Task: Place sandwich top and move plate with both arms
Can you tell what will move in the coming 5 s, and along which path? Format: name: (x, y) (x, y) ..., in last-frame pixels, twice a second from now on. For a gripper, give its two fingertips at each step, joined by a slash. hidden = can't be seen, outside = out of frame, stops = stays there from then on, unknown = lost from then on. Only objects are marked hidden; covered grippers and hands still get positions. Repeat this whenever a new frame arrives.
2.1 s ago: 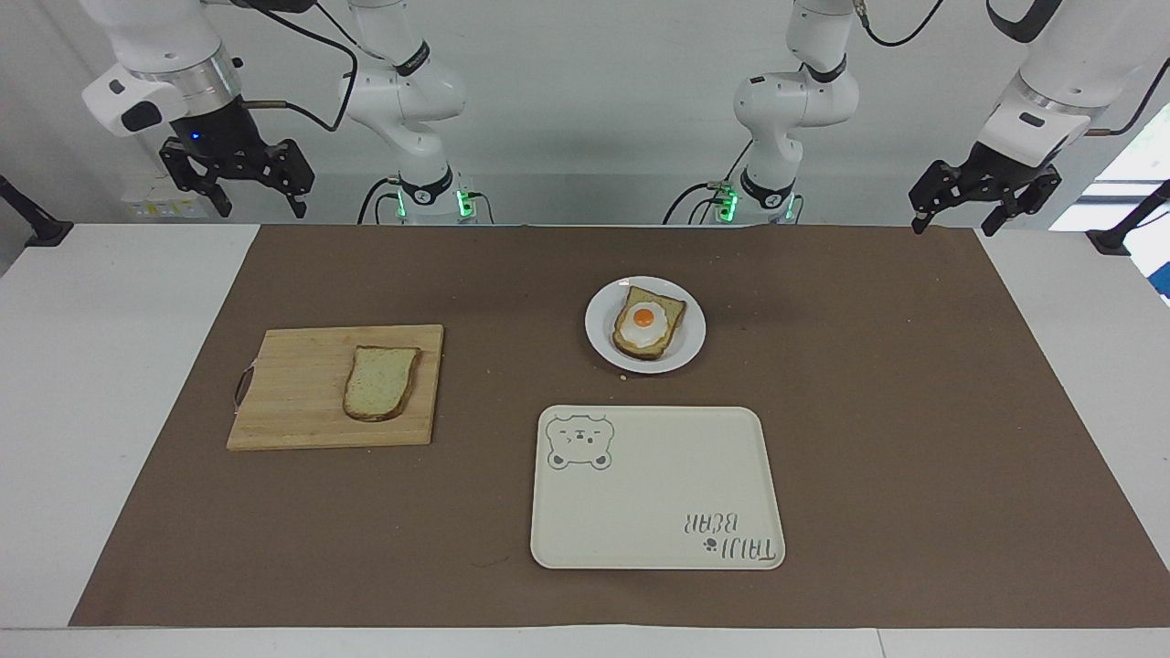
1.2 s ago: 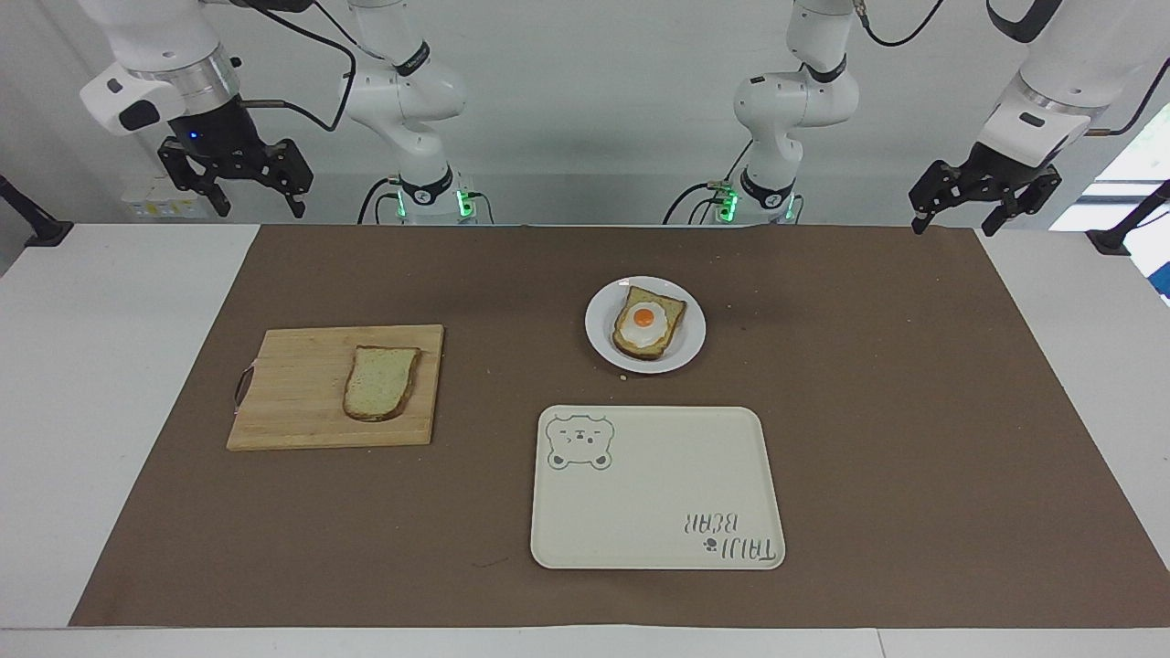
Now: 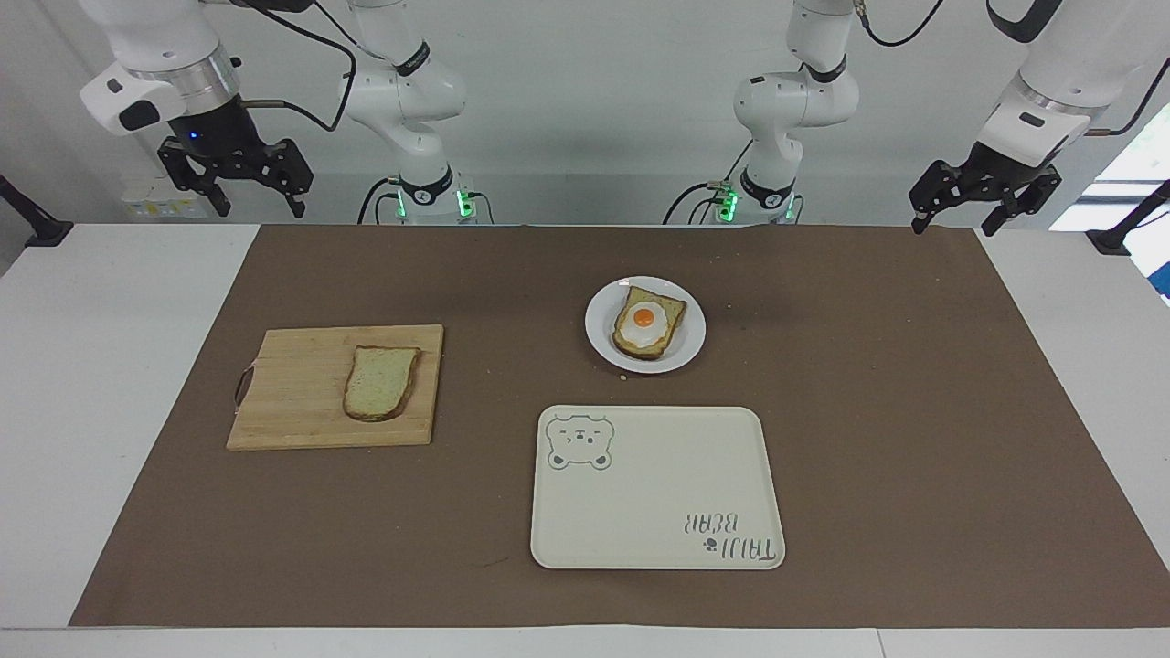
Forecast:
left gripper: (223, 214)/(300, 216) (223, 214)/(300, 216) (223, 214)/(300, 216) (223, 214)/(300, 216) (223, 214)/(300, 216) (227, 216)/(302, 217) (256, 269)/(327, 269) (300, 361)/(360, 359) (311, 379)/(367, 379) (316, 389)/(367, 391) (329, 398)/(372, 396)

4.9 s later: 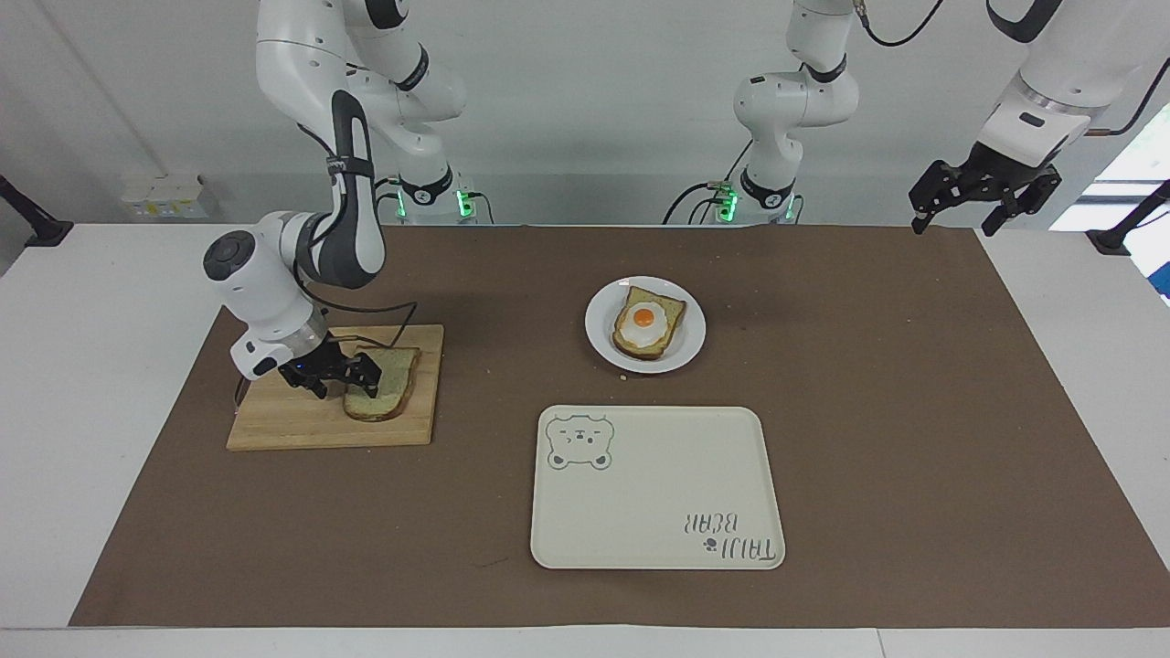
plain bread slice: (380, 382) (380, 383) (380, 384) (379, 381) (375, 370) (382, 335) (468, 320) (561, 309) (621, 307) (654, 309) (654, 317)
left gripper: (324, 397)/(373, 395) (342, 400)/(370, 396) (355, 399)/(368, 393) (355, 396)/(366, 390) (350, 384)/(361, 379) (358, 350)/(369, 345) (449, 334)/(460, 326) (543, 323)/(552, 312) (609, 318)/(618, 307) (640, 320)/(651, 309) (638, 329)/(649, 317)

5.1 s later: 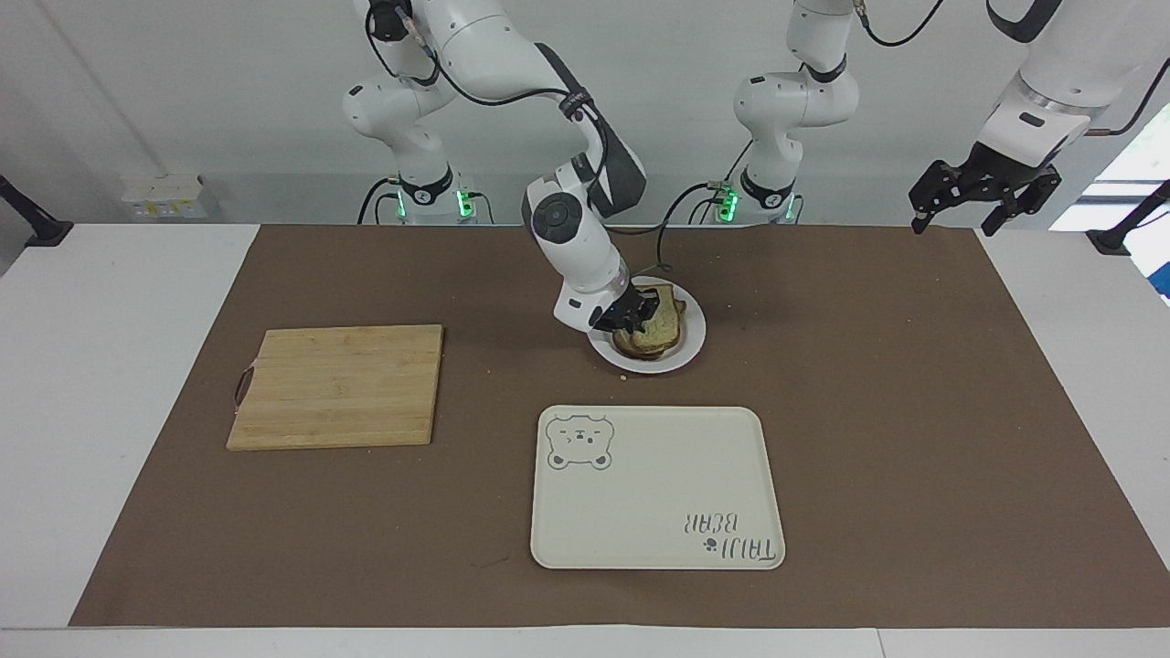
left gripper: (638, 331)/(649, 318) (634, 334)/(652, 325) (625, 338)/(655, 328) (548, 347)/(594, 336) (443, 341)/(504, 332) (370, 288)/(435, 282) (305, 263)/(371, 260) (282, 251)/(347, 247) (247, 215)/(316, 213) (233, 203)/(306, 205) (215, 192)/(291, 193)
right gripper: (916, 232)/(987, 234) (916, 226)/(987, 228) (913, 225)/(984, 227) (895, 235)/(963, 240) (867, 253)/(931, 263) (830, 281)/(887, 298) (776, 306)/(824, 332) (735, 321)/(779, 346) (699, 325)/(726, 344) (686, 313)/(693, 321) (692, 317)/(696, 324)

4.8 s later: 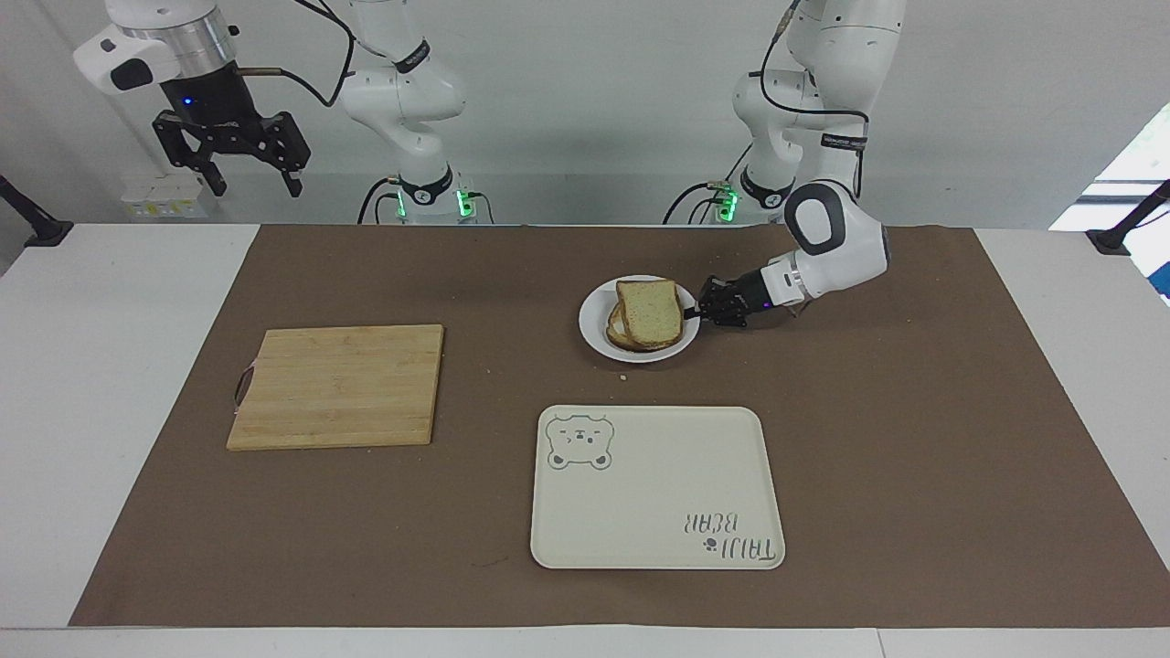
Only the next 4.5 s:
plain bread slice: (651, 313) (671, 331) (671, 352) (676, 404) (683, 458) (678, 468) stops
round white plate: (640, 318) (658, 339) (658, 357) (662, 411) (669, 465) stops
toast with fried egg: (642, 316) (660, 337) (660, 355) (663, 408) (671, 462) stops
right gripper: (684, 311)/(687, 318) (706, 328)/(709, 335) (710, 344)/(713, 351) (716, 391)/(720, 399) (720, 442)/(724, 449) (717, 448)/(722, 459) (752, 430)/(781, 449) (823, 378)/(880, 387) (890, 321)/(955, 325) (918, 257)/(985, 255)

